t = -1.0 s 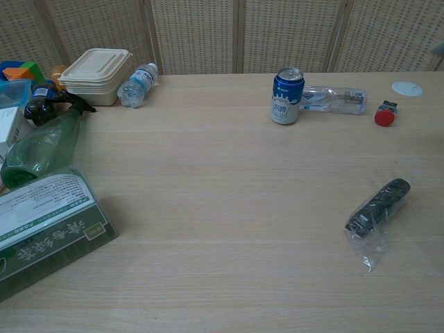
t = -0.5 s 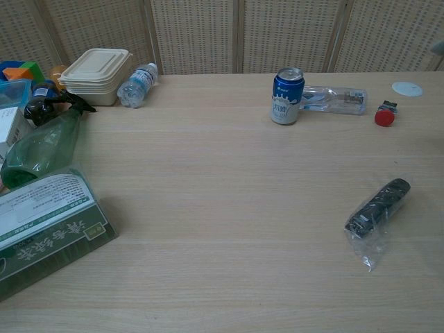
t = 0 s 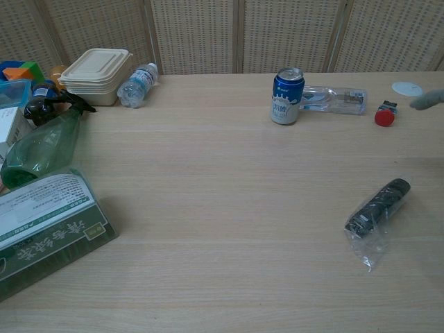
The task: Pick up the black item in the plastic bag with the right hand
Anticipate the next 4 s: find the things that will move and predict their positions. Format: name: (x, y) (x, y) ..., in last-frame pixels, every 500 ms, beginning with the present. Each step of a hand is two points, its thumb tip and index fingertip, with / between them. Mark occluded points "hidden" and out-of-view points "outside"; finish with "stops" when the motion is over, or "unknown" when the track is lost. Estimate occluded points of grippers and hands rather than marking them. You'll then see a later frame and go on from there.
black cylinder in clear plastic bag: (375, 216) (375, 216) (375, 216) (375, 216) (378, 221) (383, 213) (384, 161) (391, 76) (368, 6)
five-fingered robot hand: (443, 166)/(410, 105) (423, 203)/(371, 139) (404, 220)/(356, 162) (400, 224)/(358, 178) (400, 228)/(381, 200) (399, 217)/(390, 194) (392, 167)/(392, 146) (400, 85)/(403, 59) outside

